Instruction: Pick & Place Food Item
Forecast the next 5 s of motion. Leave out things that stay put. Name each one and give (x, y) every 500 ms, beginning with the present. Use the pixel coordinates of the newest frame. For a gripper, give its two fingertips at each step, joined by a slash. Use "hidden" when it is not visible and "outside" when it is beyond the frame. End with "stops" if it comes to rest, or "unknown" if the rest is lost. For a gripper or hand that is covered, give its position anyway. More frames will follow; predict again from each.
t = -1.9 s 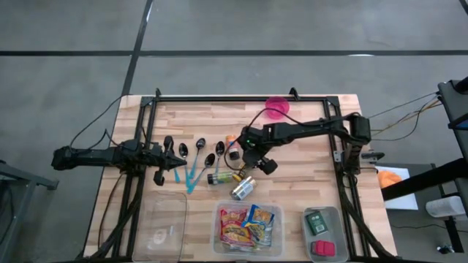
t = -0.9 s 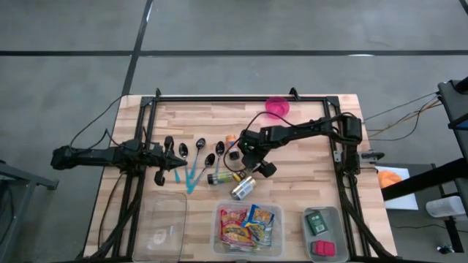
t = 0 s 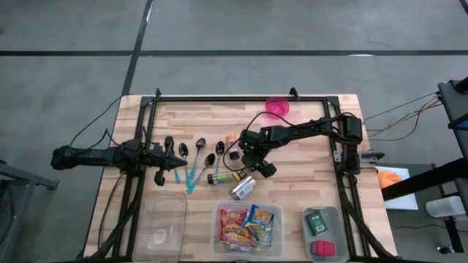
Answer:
yellow-capped spice jar: (245, 172) (245, 172) (246, 171) (253, 165) (259, 158) (276, 158) (296, 172) (311, 193) (320, 210) (318, 220) (317, 222)
robot's right gripper: (252, 171)/(246, 164) (252, 171)/(247, 164) (253, 171)/(248, 164) (255, 168)/(251, 161) (264, 162)/(261, 154) (282, 161)/(283, 153) (303, 181)/(307, 175) (318, 202)/(324, 198) (325, 222)/(334, 218) (324, 235)/(333, 229) (318, 233)/(327, 228)

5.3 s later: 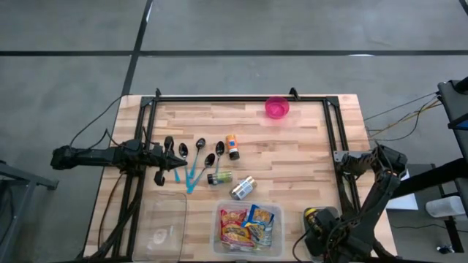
robot's right gripper: (319, 233)/(328, 227) (317, 235)/(329, 227) (318, 236)/(333, 226) (326, 214)/(340, 202) (316, 177)/(327, 167) (285, 154)/(294, 144) (255, 146)/(265, 138) (233, 149)/(243, 141) (226, 154)/(238, 146) (229, 154)/(241, 146) (233, 153)/(243, 145)

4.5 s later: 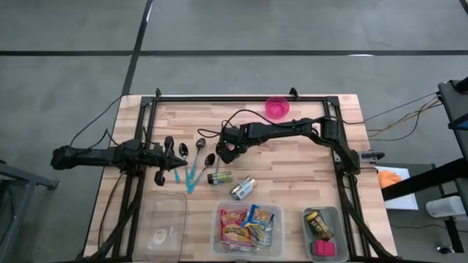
orange spice bottle: (233, 148) (233, 148) (233, 148) (233, 146) hidden hidden (316, 179) (337, 209) (337, 220) (332, 219) (329, 221)
robot's right gripper: (229, 154)/(241, 146) (233, 153)/(243, 145) (235, 152)/(241, 147) (235, 152)/(242, 147) (246, 142)/(254, 137) (281, 152)/(290, 148) (313, 191)/(323, 188) (340, 222)/(350, 218) (341, 233)/(350, 228) (334, 231)/(343, 227) (328, 232)/(338, 228)

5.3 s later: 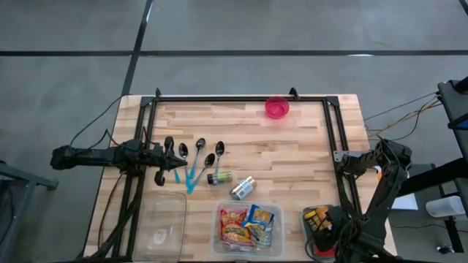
robot's right gripper: (327, 233)/(338, 229) (325, 234)/(339, 228) (325, 228)/(339, 223) (315, 203)/(327, 195) (288, 176)/(296, 164) (258, 164)/(262, 150) (244, 176)/(240, 163) (250, 186)/(241, 174) (253, 193)/(243, 180) stops

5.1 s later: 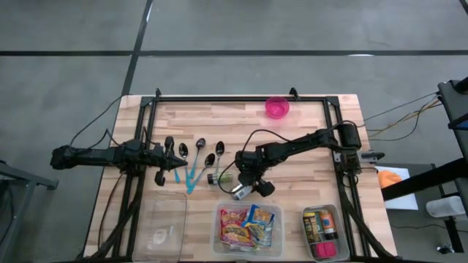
silver spice shaker: (244, 188) (244, 188) (244, 188) (250, 177) (256, 166) (275, 163) (298, 174) (314, 200) (324, 217) (325, 220) (325, 222)
robot's right gripper: (251, 192)/(243, 182) (251, 192)/(243, 183) (251, 192)/(244, 183) (249, 188)/(242, 178) (257, 175)/(254, 163) (278, 166)/(282, 155) (302, 182)/(311, 175) (322, 210)/(333, 205) (327, 234)/(339, 228) stops

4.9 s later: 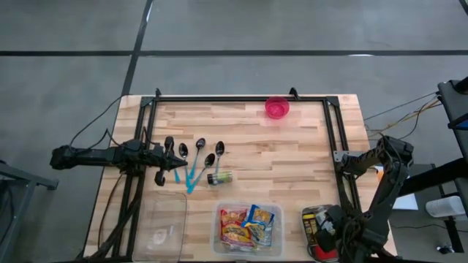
robot's right gripper: (325, 233)/(339, 224) (325, 234)/(339, 225) (327, 234)/(341, 223) (330, 226)/(343, 214) (321, 208)/(331, 193) (304, 178)/(314, 163) (275, 162)/(281, 145) (241, 163)/(240, 146) (228, 177)/(225, 162) (227, 185)/(224, 171) (227, 185)/(224, 172)

